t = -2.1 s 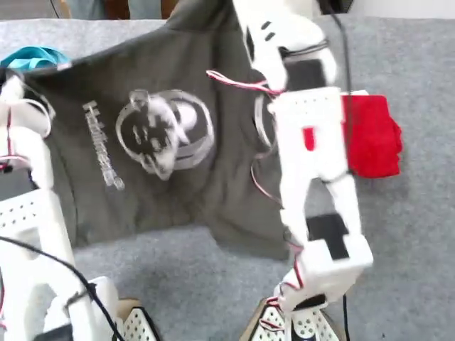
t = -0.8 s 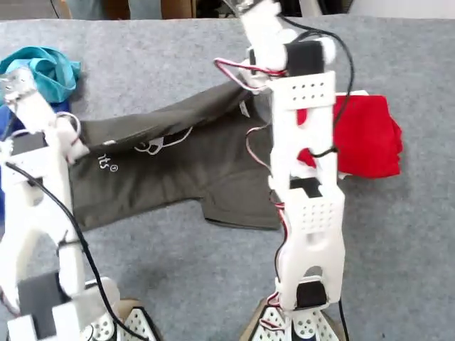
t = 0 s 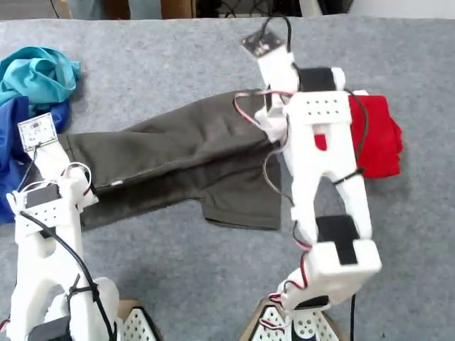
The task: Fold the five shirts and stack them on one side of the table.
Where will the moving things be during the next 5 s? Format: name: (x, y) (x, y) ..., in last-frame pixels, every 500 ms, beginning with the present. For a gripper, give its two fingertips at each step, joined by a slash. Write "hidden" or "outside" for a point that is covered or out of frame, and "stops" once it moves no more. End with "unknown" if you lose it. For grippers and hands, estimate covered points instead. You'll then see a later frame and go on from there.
left gripper: (79, 195)/(82, 193) (77, 210)/(81, 207) (68, 212)/(79, 207) (49, 205)/(64, 197) (65, 182)/(80, 175) (83, 177)/(97, 171) stops
right gripper: (277, 136)/(281, 135) (277, 176)/(281, 175) (273, 187)/(282, 183) (271, 189)/(284, 184) (240, 169)/(252, 165) (229, 180)/(240, 175) (234, 201)/(245, 196) (230, 202)/(241, 196) (227, 207)/(239, 201) (229, 212)/(240, 205) (227, 210)/(237, 204)

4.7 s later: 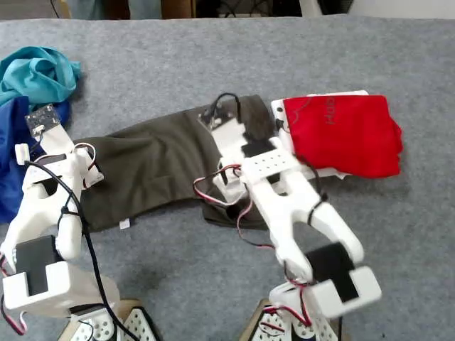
left gripper: (85, 178)/(99, 172) (85, 178)/(99, 172) (80, 175)/(94, 170) (76, 173)/(89, 167) (72, 171)/(86, 165) (66, 170)/(80, 164) (61, 169)/(75, 162) (59, 170)/(74, 163) (71, 185)/(87, 178) (67, 210)/(82, 204) (57, 208)/(72, 201)
right gripper: (230, 211)/(240, 204) (226, 210)/(234, 204) (235, 162)/(244, 157) (236, 168)/(245, 163) (232, 208)/(241, 202) (237, 207)/(247, 201) (243, 206)/(253, 200) (247, 191)/(257, 186) (242, 132)/(253, 128) (245, 116)/(256, 112) (245, 118)/(255, 114)

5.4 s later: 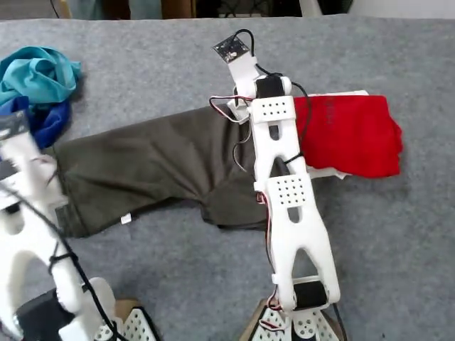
left gripper: (50, 207)/(63, 199) (58, 213)/(70, 201) (55, 212)/(67, 197) (55, 183)/(66, 171) (75, 159)/(84, 147) (72, 151)/(80, 138) (67, 147)/(76, 133) (56, 157)/(66, 145) (50, 183)/(62, 174) (58, 196)/(71, 186) (66, 208)/(80, 199)
right gripper: (245, 119)/(255, 116) (245, 119)/(255, 116) (245, 117)/(255, 114) (246, 107)/(256, 104) (249, 104)/(260, 100) (260, 114)/(271, 111) (261, 119)/(271, 115) (251, 184)/(258, 174) (238, 233)/(242, 222) (233, 234)/(237, 223) (228, 236)/(232, 225)

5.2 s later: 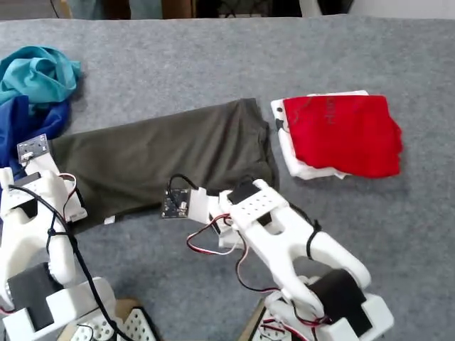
dark olive T-shirt: (172, 166) (171, 165) (169, 163) (162, 159) (156, 158) stops
left gripper: (69, 213)/(83, 205) (69, 213)/(83, 205) (69, 213)/(83, 205) (69, 213)/(83, 205) (69, 213)/(83, 205) (69, 213)/(83, 205) (69, 214)/(83, 206) (69, 214)/(83, 206) (69, 214)/(83, 206) (68, 215)/(83, 208) (59, 204)/(68, 197)
right gripper: (226, 237)/(230, 225) (220, 221)/(224, 211) (220, 211)/(224, 204) (212, 170)/(215, 165) (206, 146)/(209, 141) (206, 143)/(210, 136) (210, 146)/(215, 139) (218, 145)/(226, 137) (247, 126)/(256, 120) (255, 102)/(264, 95) (283, 155)/(293, 148)

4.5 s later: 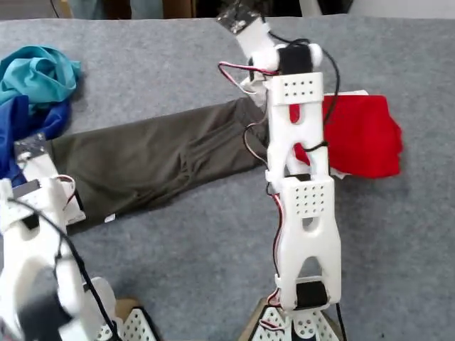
dark olive T-shirt: (154, 158) (153, 158) (152, 158) (152, 158) (150, 157) (150, 155) (172, 151) (197, 148) (207, 145) stops
left gripper: (68, 215)/(83, 208) (59, 204)/(68, 197) (49, 193)/(53, 187) (60, 191)/(62, 182) (61, 187)/(63, 181) (61, 169)/(64, 165) (127, 152)/(130, 150) (198, 140)/(202, 140) (231, 136)/(235, 137) (248, 132)/(256, 134) (200, 110)/(217, 112)
right gripper: (255, 102)/(264, 95) (283, 155)/(293, 148) (311, 209)/(322, 202) (313, 245)/(324, 238) (316, 253)/(327, 246) (316, 253)/(327, 246) (340, 185)/(352, 182) (371, 105)/(383, 106) (398, 58)/(409, 57) (404, 59)/(415, 58) (349, 75)/(361, 72)

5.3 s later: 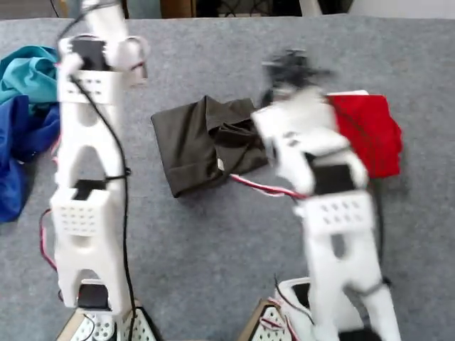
dark olive T-shirt: (208, 144) (208, 144) (209, 143) (210, 141) (212, 138) (213, 138) (214, 138) stops
left gripper: (130, 85)/(146, 84) (85, 131)/(105, 116) (101, 167)/(119, 159) (105, 172)/(121, 166) stops
right gripper: (267, 99)/(279, 93) (203, 134)/(214, 128) (202, 132)/(213, 126) (227, 120)/(236, 115) (267, 108)/(276, 104) (227, 112)/(237, 107) (250, 109)/(260, 105) (242, 113)/(252, 108) (227, 127)/(237, 123) (237, 129)/(247, 126) (247, 129)/(256, 125)

